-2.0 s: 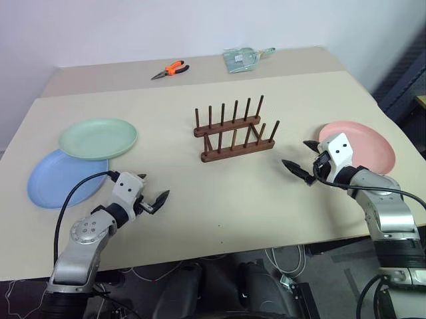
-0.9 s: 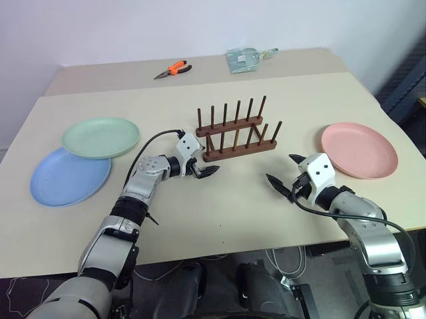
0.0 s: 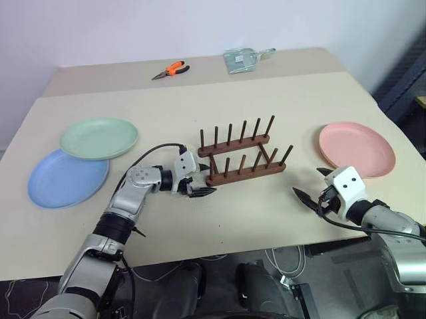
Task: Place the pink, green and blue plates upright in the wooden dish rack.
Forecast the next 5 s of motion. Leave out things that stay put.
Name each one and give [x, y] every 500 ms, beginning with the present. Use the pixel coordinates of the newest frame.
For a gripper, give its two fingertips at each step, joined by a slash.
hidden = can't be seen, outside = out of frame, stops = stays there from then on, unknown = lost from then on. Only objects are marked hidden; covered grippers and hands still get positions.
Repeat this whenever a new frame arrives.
wooden dish rack: [242, 155] [243, 148] [244, 140] [242, 137] stops
pink plate: [359, 150] [359, 150] [359, 150] [359, 150] [362, 153] [348, 118] [281, 75] [279, 92] [278, 112] stops
green plate: [100, 138] [100, 138] [100, 138] [100, 138] [100, 138] [100, 138] [100, 138] [100, 138] [100, 138] [100, 138] [109, 132]
left gripper: [210, 167]/[217, 189] [209, 168]/[214, 180] [214, 166]/[216, 168] [207, 169]/[209, 171] [233, 181]/[234, 183] [228, 182]/[229, 184] [218, 179]/[220, 181] [218, 179]/[220, 181] [206, 165]/[222, 183] [69, 118]/[97, 118] [83, 131]/[96, 130]
right gripper: [292, 187]/[316, 169] [286, 177]/[298, 168] [274, 162]/[280, 160] [296, 167]/[313, 153] [337, 165]/[343, 159] [327, 135]/[333, 130] [279, 82]/[283, 81] [280, 89]/[284, 88] [293, 84]/[315, 74] [220, 135]/[234, 91] [216, 149]/[230, 109]

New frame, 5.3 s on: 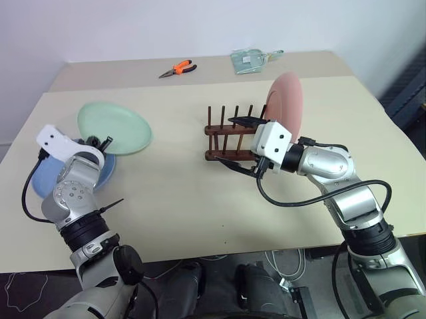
green plate: [114, 128] [185, 85] [209, 82] [232, 52] [240, 71] [244, 105] [245, 112] [246, 112] [248, 112] [252, 113] [255, 113]
blue plate: [69, 175] [69, 175] [69, 175] [69, 175] [69, 175] [69, 175] [69, 175] [69, 175] [78, 167] [123, 135] [168, 104]
left gripper: [91, 138]/[95, 137] [156, 93]/[160, 91] [190, 78]/[193, 77] [144, 106]/[169, 114] [154, 130]/[182, 143] [183, 151]/[207, 169] [160, 146]/[186, 159] [90, 157]/[114, 159] [53, 178]/[58, 175] [92, 140]/[97, 137] [132, 101]/[136, 99]
right gripper: [214, 157]/[228, 120] [209, 142]/[218, 103] [214, 125]/[215, 114] [230, 96]/[233, 94] [235, 97]/[244, 94] [237, 108]/[253, 103] [221, 114]/[243, 89] [198, 129]/[215, 86] [186, 146]/[195, 105] [189, 140]/[194, 113] [192, 134]/[193, 121]

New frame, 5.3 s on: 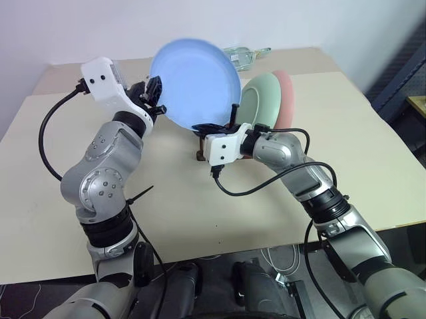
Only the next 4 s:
green plate: [258, 113] [256, 113] [256, 113] [256, 113] [255, 113] [259, 113] [260, 113] [258, 113] [246, 112]
blue plate: [195, 85] [194, 78] [195, 70] [205, 95] [208, 112] [212, 113] stops
left gripper: [155, 78]/[159, 76] [145, 115]/[168, 114] [163, 160]/[184, 171] [165, 160]/[186, 172] [169, 159]/[190, 172] [178, 158]/[197, 173] [195, 159]/[213, 176] [196, 163]/[213, 180] [194, 165]/[212, 182]
right gripper: [194, 131]/[192, 126] [190, 104]/[191, 102] [188, 72]/[193, 72] [196, 86]/[204, 87] [200, 83]/[221, 83] [237, 86]/[249, 75] [267, 149]/[269, 146] [264, 142]/[267, 139] [257, 133]/[259, 130]

